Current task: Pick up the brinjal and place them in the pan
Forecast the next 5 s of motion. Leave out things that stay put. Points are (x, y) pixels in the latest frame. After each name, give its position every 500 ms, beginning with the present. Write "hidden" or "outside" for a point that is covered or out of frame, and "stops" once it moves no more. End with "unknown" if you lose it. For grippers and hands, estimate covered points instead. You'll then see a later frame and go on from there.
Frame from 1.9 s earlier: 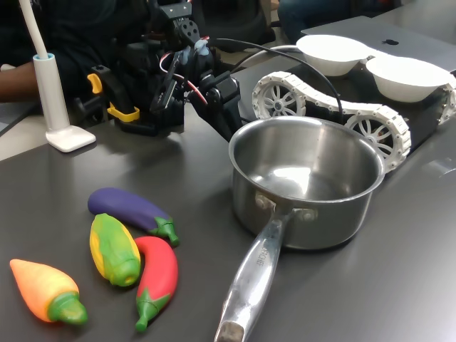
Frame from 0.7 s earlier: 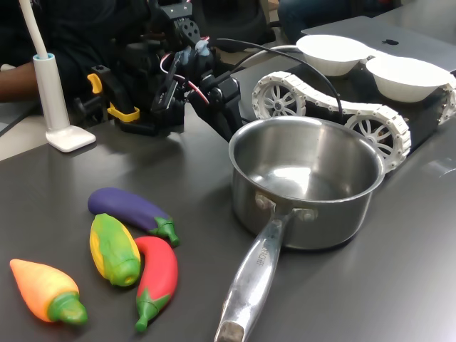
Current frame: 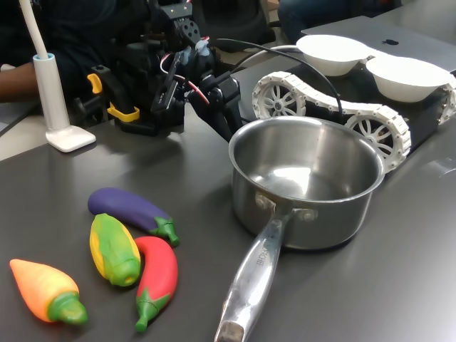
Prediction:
robot's right gripper: (226, 156) (226, 156) (227, 154) (218, 143) (214, 123) (211, 101) (192, 91) (177, 94) (173, 103) (160, 109) (145, 107)

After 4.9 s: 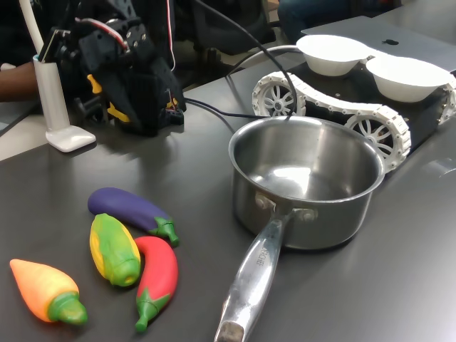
purple toy eggplant: (133, 212) (133, 212) (133, 212) (133, 212) (133, 211) (133, 211) (133, 210) (133, 208) (132, 206) (134, 197) (144, 180)
green and yellow toy corn: (115, 250) (115, 250) (115, 250) (115, 250) (115, 251) (116, 253) (117, 255) (111, 260) (105, 264) (100, 267) (92, 272)
red toy chili pepper: (157, 277) (157, 277) (157, 277) (157, 277) (157, 277) (157, 278) (157, 278) (153, 281) (147, 283) stops
robot's right gripper: (150, 108) (128, 103) (109, 116) (113, 132) (112, 142) (113, 161) (114, 171) (113, 185) (103, 195) (108, 188) (143, 171)

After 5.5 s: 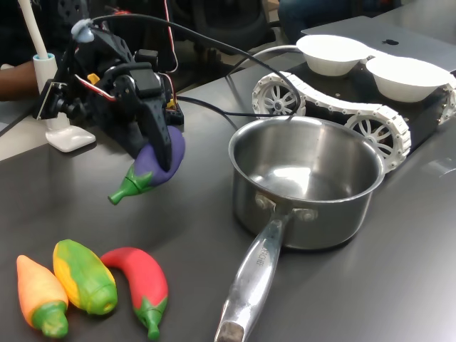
purple toy eggplant: (153, 162) (155, 123) (203, 75) (242, 53) (281, 32) (286, 64) (295, 87) (297, 104) (300, 119) (300, 125) (301, 130)
robot's right gripper: (166, 167) (177, 158) (216, 123) (263, 85) (283, 76) (284, 104) (290, 126) (289, 143) (289, 155) (293, 156) (289, 162)

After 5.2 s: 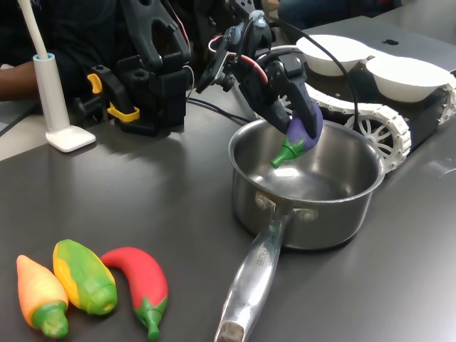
purple toy eggplant: (301, 133) (333, 189) (320, 195) stops
robot's right gripper: (288, 165) (302, 156) (309, 136) (313, 130) (298, 116) (287, 92) (266, 85) (245, 110) (224, 153) (221, 163) (221, 164)

